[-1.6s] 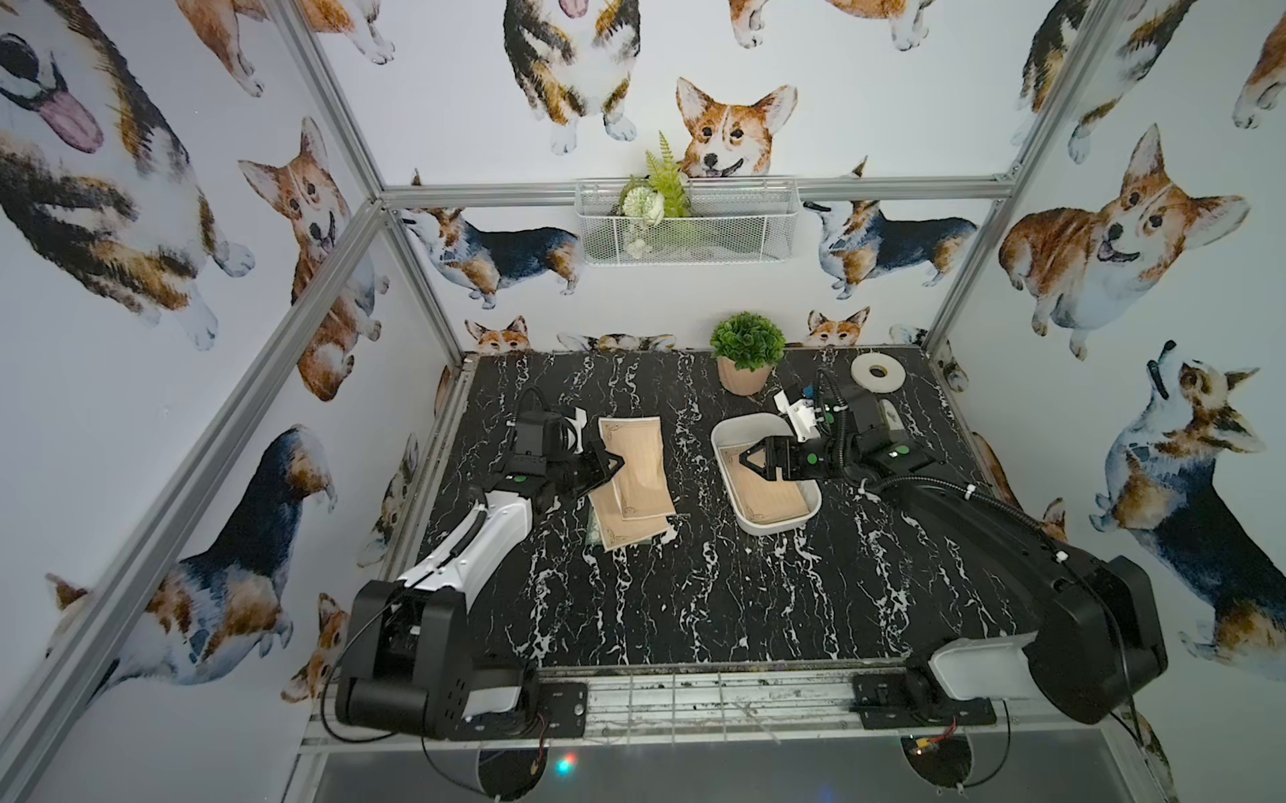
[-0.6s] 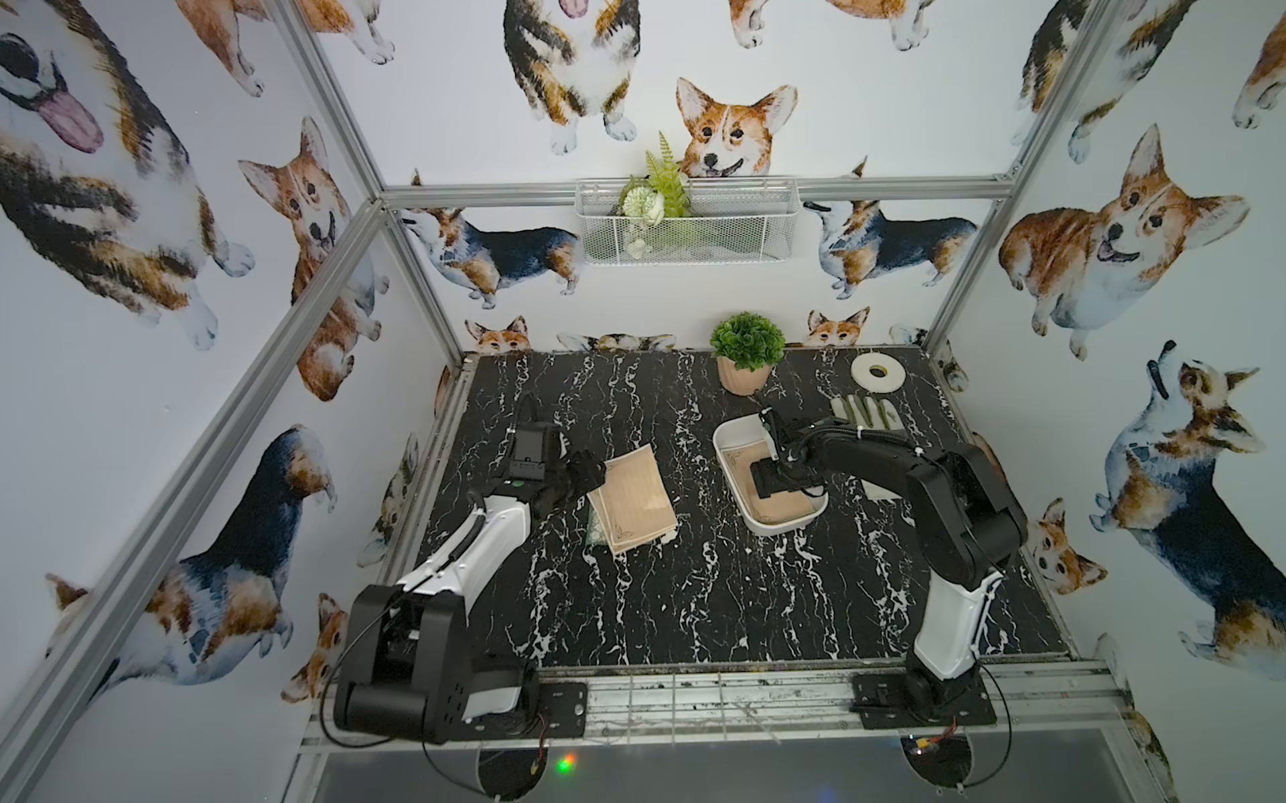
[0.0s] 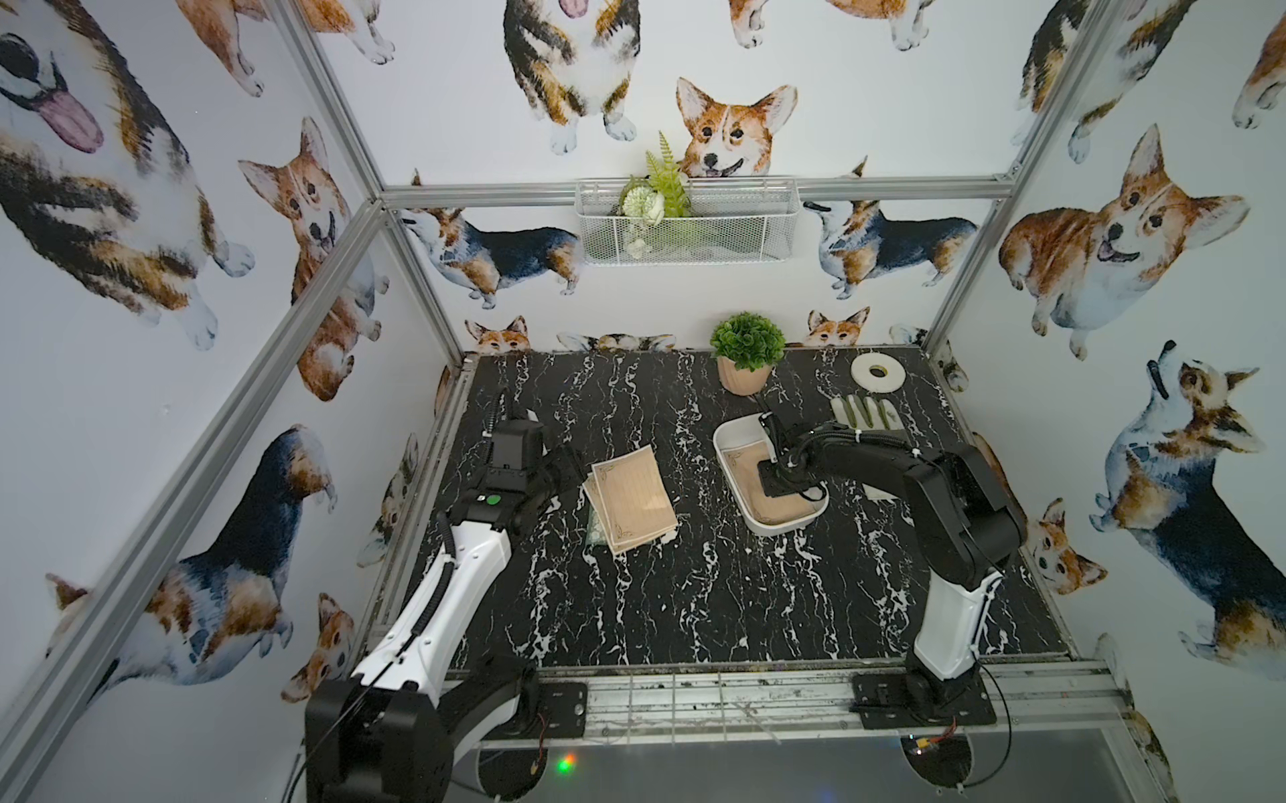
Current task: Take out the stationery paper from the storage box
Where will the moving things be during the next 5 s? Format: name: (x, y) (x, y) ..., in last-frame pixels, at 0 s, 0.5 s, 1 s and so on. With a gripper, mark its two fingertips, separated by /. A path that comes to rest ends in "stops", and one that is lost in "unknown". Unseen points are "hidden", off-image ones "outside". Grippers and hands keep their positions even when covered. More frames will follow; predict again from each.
tan stationery sheet: (772, 482) (772, 482) (772, 481) (773, 474) (776, 459) (775, 448) (764, 445) (756, 445) (745, 446) (738, 439) (736, 438)
robot's left gripper: (553, 469)/(581, 455) (553, 469)/(581, 456) (553, 471)/(581, 458) (553, 472)/(581, 459) (581, 470)/(605, 457) (662, 458)/(678, 447) (707, 452)/(721, 443) (729, 448)/(731, 446) (723, 436)/(724, 436) (712, 430)/(712, 430) (712, 428)/(712, 428)
robot's right gripper: (772, 487)/(782, 485) (762, 473)/(793, 467) (761, 478)/(795, 469) (770, 476)/(786, 473) (786, 452)/(788, 452) (791, 435)/(793, 435) (771, 436)/(773, 436) (761, 434)/(764, 434) (752, 431)/(785, 430) (767, 423)/(790, 428) (754, 420)/(756, 420)

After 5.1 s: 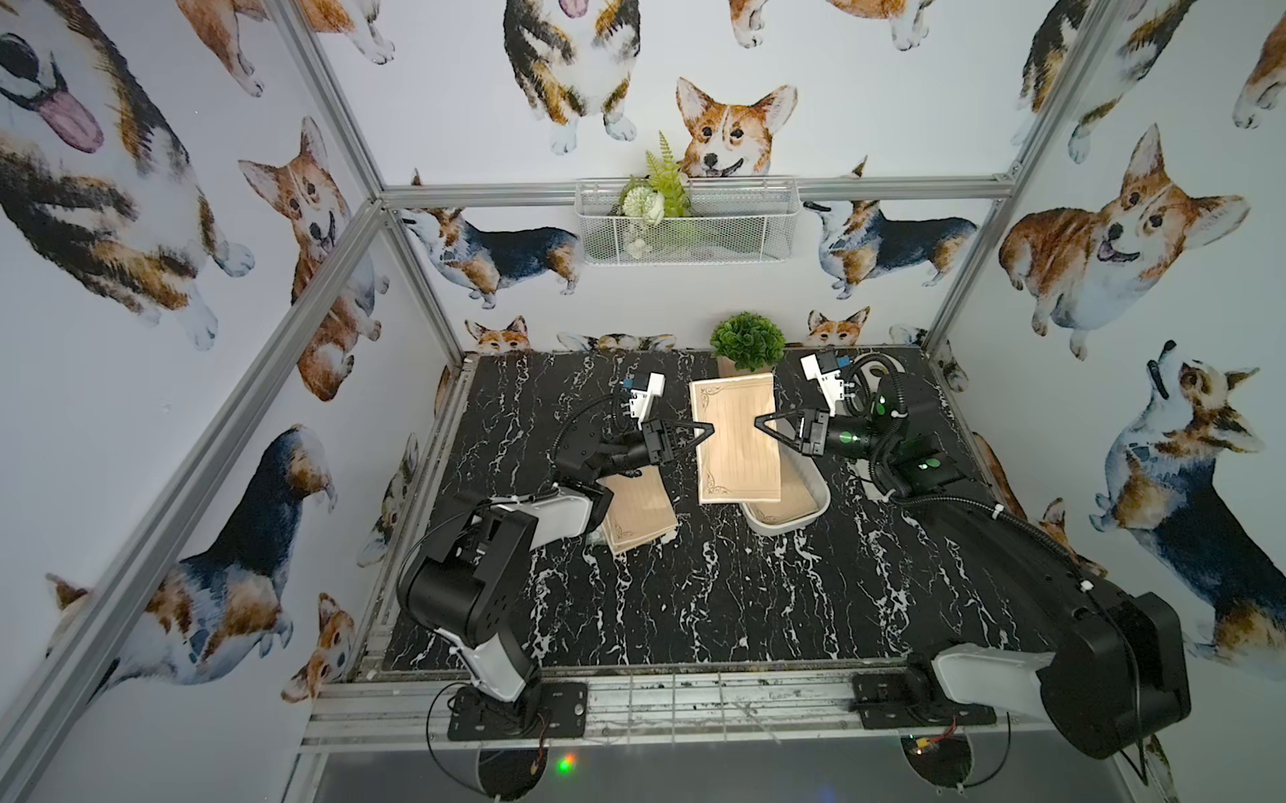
tan stationery sheet: (735, 438) (741, 444) (745, 454) (736, 460) (733, 460) (733, 460) (732, 462) (724, 471) (718, 476) (702, 471) (672, 470)
tan sheet with pale back: hidden hidden hidden (731, 462) (733, 460) (733, 460) (732, 462) (724, 471) (718, 476) (702, 471) (672, 470)
robot's left gripper: (712, 429)/(712, 429) (710, 427)/(710, 427) (667, 414)/(667, 411) (674, 417)/(677, 415) (679, 431)/(684, 429) (678, 430)/(684, 429) (678, 433)/(684, 431) (679, 433)/(684, 432) (682, 430)/(682, 430) (682, 428)/(682, 428) (649, 427)/(650, 427)
robot's right gripper: (756, 421)/(757, 421) (762, 427)/(763, 427) (767, 434)/(767, 434) (758, 439)/(759, 439) (754, 440)/(755, 440) (754, 441)/(754, 441) (751, 442)/(751, 442) (740, 450)/(740, 449) (733, 454)/(734, 454) (736, 458)/(752, 457) (711, 494)/(742, 476)

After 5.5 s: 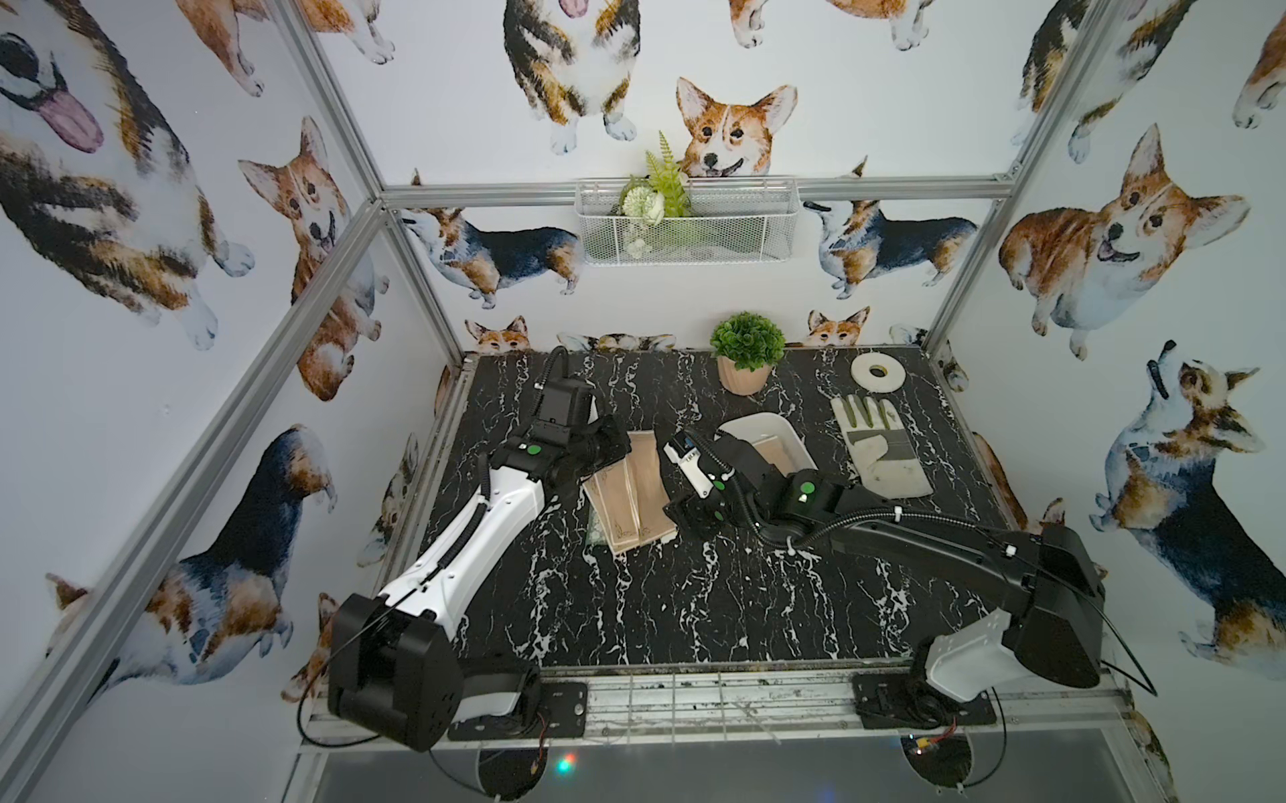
robot's left gripper: (628, 439)/(628, 439) (624, 444)/(624, 444) (623, 443)/(624, 443) (622, 443)/(622, 443) (615, 445)/(616, 444) (611, 446)/(611, 446) (616, 450)/(617, 450) (641, 414)/(648, 406) (590, 424)/(610, 400) (551, 439)/(585, 415) (545, 453)/(580, 428)
robot's right gripper: (665, 512)/(695, 486) (638, 530)/(667, 501) (632, 535)/(661, 506) (639, 532)/(666, 504) (636, 534)/(659, 511) (631, 535)/(643, 523) (651, 509)/(652, 507) (664, 488)/(665, 486) (679, 487)/(680, 485) (696, 469)/(697, 467) (672, 464)/(673, 462)

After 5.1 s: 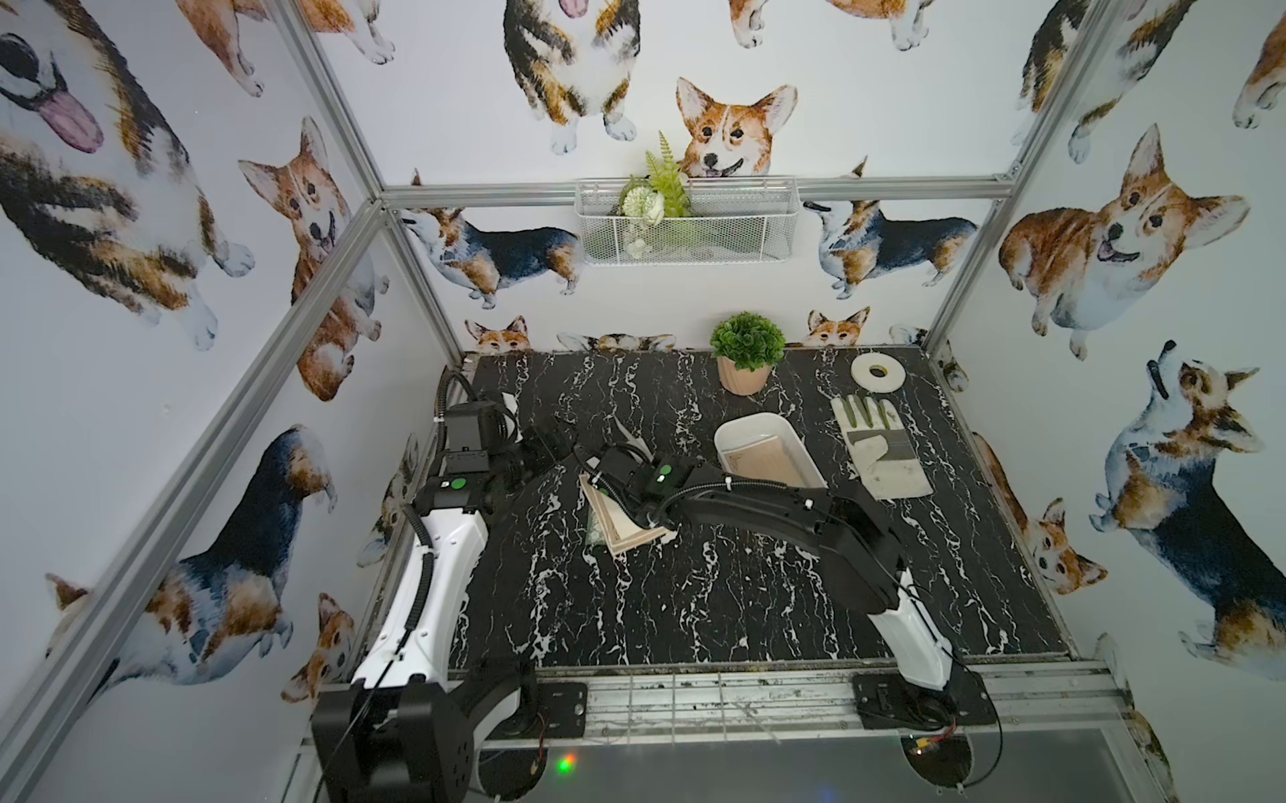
tan stationery sheet: (633, 462) (627, 482) stops
tan sheet with pale back: (627, 492) (627, 492) (627, 492) (627, 492) (627, 492) (627, 492) (627, 492) (633, 485) (647, 471) (666, 459) (655, 481)
robot's left gripper: (543, 456)/(578, 429) (539, 457)/(573, 430) (509, 464)/(541, 431) (555, 465)/(577, 441) (561, 468)/(583, 445) stops
robot's right gripper: (663, 476)/(664, 475) (638, 501)/(643, 493) (625, 529)/(652, 499) (683, 485)/(700, 486) (674, 512)/(691, 514) (674, 513)/(691, 515) (670, 506)/(681, 508) (678, 504)/(679, 504) (686, 482)/(688, 482) (713, 449)/(715, 448) (654, 476)/(655, 475)

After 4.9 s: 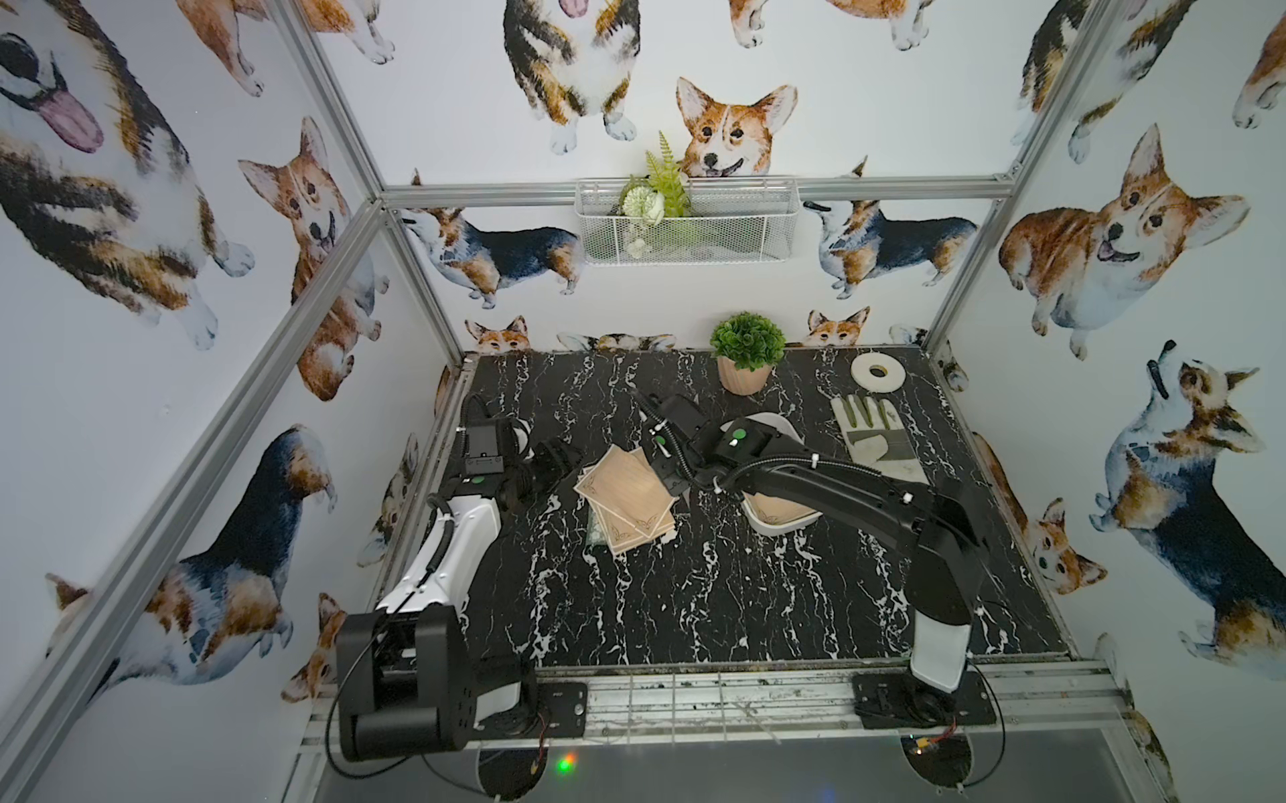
tan stationery sheet: (774, 484) (774, 484) (774, 484) (774, 484) (774, 484) (774, 483) (774, 475) (774, 445) (759, 439) stops
robot's left gripper: (562, 476)/(584, 454) (553, 474)/(576, 452) (549, 475)/(573, 451) (552, 472)/(575, 448) (553, 470)/(575, 447) (553, 471)/(575, 447) (553, 471)/(575, 448) (596, 457)/(618, 439) (697, 447)/(720, 439) (734, 447)/(748, 443) (743, 443)/(743, 443)
robot's right gripper: (671, 460)/(672, 458) (636, 526)/(638, 524) (633, 532)/(658, 500) (757, 448)/(793, 439) (764, 479)/(797, 469) (768, 480)/(798, 472) (782, 473)/(787, 472) (790, 439)/(792, 439) (772, 433)/(773, 433) stops

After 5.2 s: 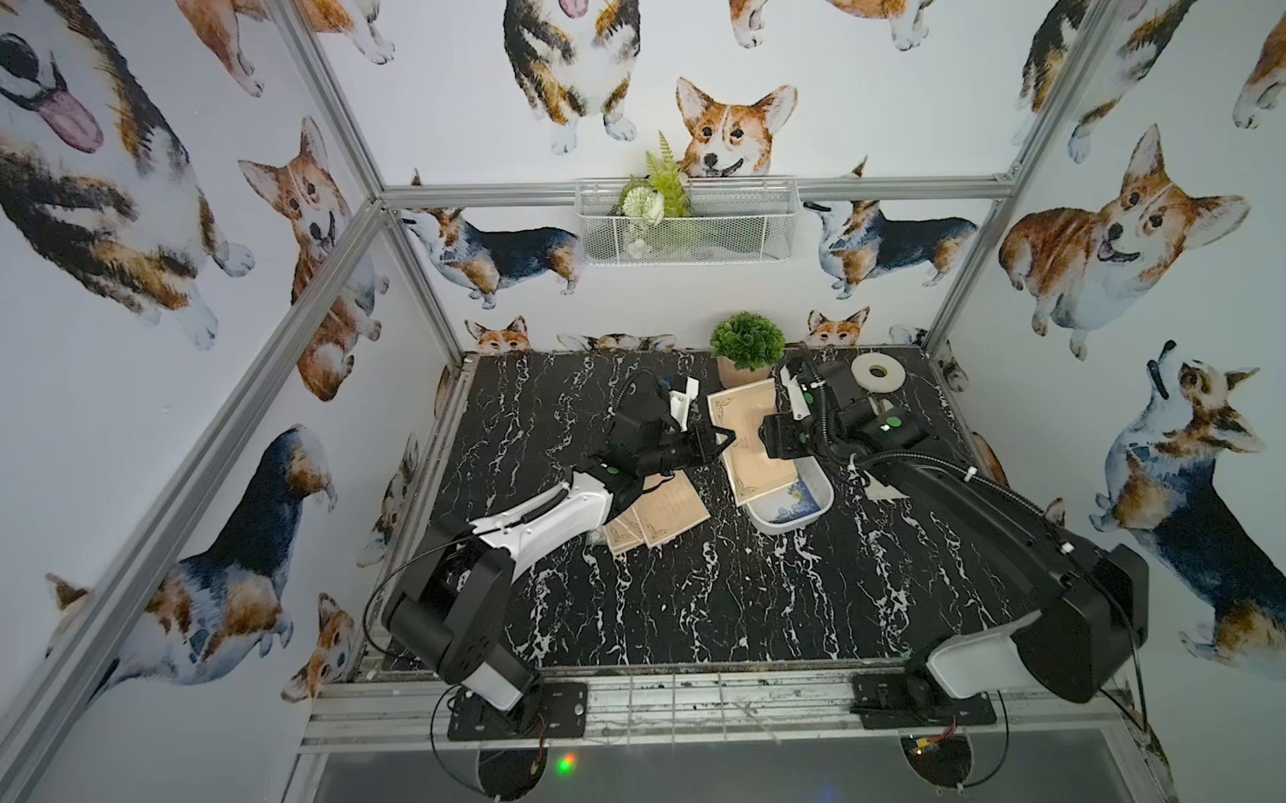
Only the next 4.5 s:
tan stationery sheet: (752, 442) (749, 462) (749, 466) (748, 468) (748, 468) (749, 466) (712, 461) (659, 462) (643, 494) (643, 496)
robot's left gripper: (734, 436)/(734, 436) (727, 452)/(728, 452) (727, 454)/(727, 454) (725, 456)/(725, 456) (726, 456)/(726, 456) (726, 455)/(726, 455) (705, 445)/(705, 445) (639, 459)/(639, 458) (617, 490)/(623, 486) (585, 481)/(613, 466)
robot's right gripper: (763, 432)/(799, 427) (776, 428)/(784, 426) (777, 436)/(774, 434) (784, 442)/(787, 438) (769, 457)/(769, 457) (762, 462)/(763, 462) (761, 461)/(766, 461) (783, 448)/(815, 453) (803, 468)/(838, 470) (815, 486)/(823, 486)

